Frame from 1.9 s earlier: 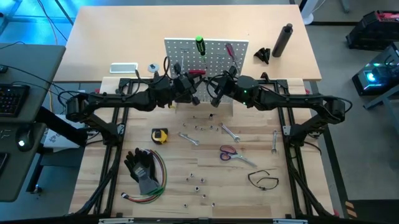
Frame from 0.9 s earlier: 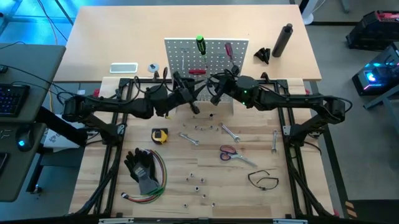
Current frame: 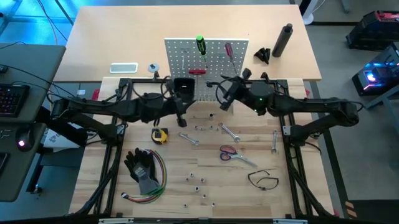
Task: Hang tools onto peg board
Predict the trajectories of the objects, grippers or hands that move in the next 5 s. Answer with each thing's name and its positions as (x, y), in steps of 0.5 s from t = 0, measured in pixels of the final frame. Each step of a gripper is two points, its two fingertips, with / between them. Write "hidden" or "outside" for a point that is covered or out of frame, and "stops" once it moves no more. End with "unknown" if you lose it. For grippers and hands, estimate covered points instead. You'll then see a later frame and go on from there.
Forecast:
black-handled pliers: (214, 84) (214, 84) (214, 84) (213, 83) (213, 82) (211, 81) (207, 80) (205, 79) (204, 80) (203, 80) (200, 81)
white pegboard: (205, 70) (205, 70) (205, 70) (205, 70) (205, 71) (203, 70) (200, 68) (199, 68) (197, 70) (196, 71) (194, 72)
red-handled screwdriver: (231, 54) (231, 54) (231, 54) (230, 55) (230, 57) (228, 56) (224, 54) (222, 54) (221, 55) (219, 57) (218, 58)
robot's left gripper: (194, 96)/(195, 100) (193, 109)/(194, 113) (192, 111)/(193, 115) (192, 112)/(193, 115) stops
robot's right gripper: (216, 82)/(220, 76) (220, 91)/(223, 85) (216, 88)/(219, 82) (216, 83)/(216, 82) (215, 80)/(215, 79) (215, 78)/(215, 77) (208, 78)/(208, 77) (207, 76)/(208, 75) (206, 76)/(206, 75) (205, 76)/(205, 75) (201, 76)/(202, 76)

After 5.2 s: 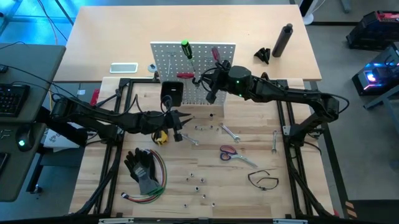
robot's left gripper: (191, 114)/(192, 118) (195, 105)/(197, 108) (198, 98)/(199, 101) (197, 94)/(198, 97) (194, 100)/(195, 102) (189, 102)/(190, 105) (185, 106)/(188, 109) (195, 119)/(196, 124) (205, 124)/(206, 128) (202, 99)/(203, 103) (199, 96)/(200, 99)

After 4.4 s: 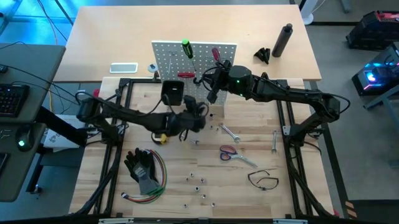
robot's left gripper: (204, 102)/(204, 106) (200, 96)/(200, 99) (199, 97)/(199, 97) (201, 100)/(201, 100) (206, 97)/(206, 97) (203, 92)/(204, 95) (200, 92)/(200, 95) (200, 90)/(200, 93) (201, 87)/(201, 90) stops

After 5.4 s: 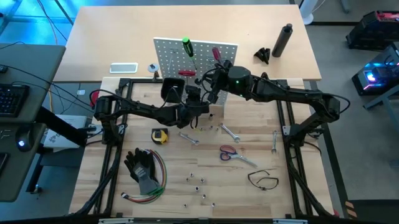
robot's left gripper: (200, 89)/(200, 89) (199, 88)/(199, 88) (199, 88)/(199, 88) (199, 88)/(199, 88) (198, 88)/(198, 88) (198, 88)/(198, 88) (199, 87)/(199, 87) (198, 87)/(199, 89) (199, 91)/(200, 95) (192, 93)/(193, 97) (183, 96)/(185, 101)
robot's right gripper: (203, 79)/(204, 78) (202, 79)/(202, 78) (201, 79)/(202, 78) (203, 77)/(203, 76) (200, 78)/(201, 77) (199, 77)/(199, 76) (201, 76)/(202, 75) (203, 79)/(203, 78) (203, 85)/(204, 81) (202, 88)/(203, 83) (200, 88)/(201, 84)

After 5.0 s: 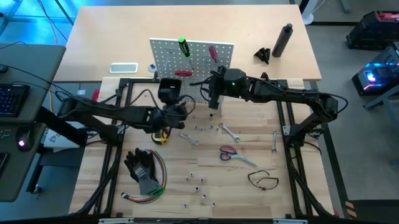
robot's right gripper: (200, 88)/(201, 84) (198, 85)/(200, 80) (199, 82)/(199, 80) (197, 81)/(198, 79) (196, 81)/(196, 80) (198, 81)/(198, 79) (198, 80)/(198, 79) (208, 81)/(208, 80) (212, 79)/(213, 77) (212, 82)/(213, 80) (211, 82)/(212, 81)

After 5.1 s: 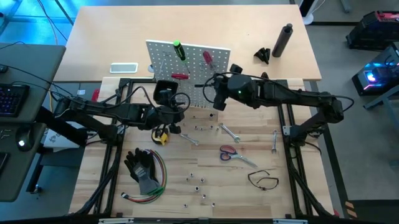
black-handled pliers: (204, 85) (210, 82) (214, 80) stops
robot's left gripper: (184, 102)/(185, 107) (184, 102)/(185, 107) (185, 103)/(186, 108) (185, 103)/(186, 108) (185, 104)/(186, 110) (200, 99)/(201, 104) (204, 82)/(206, 87) (210, 81)/(212, 86) (211, 84)/(213, 88) (204, 105)/(205, 110) (208, 134)/(207, 138)
robot's right gripper: (213, 82)/(213, 81) (218, 80)/(219, 78) (220, 79)/(223, 75) (220, 79)/(223, 73) (228, 80)/(232, 74) (230, 93)/(234, 88) (224, 86)/(228, 81) (220, 79)/(224, 74) (223, 74)/(227, 69) (229, 99)/(232, 94) (229, 148)/(229, 143)

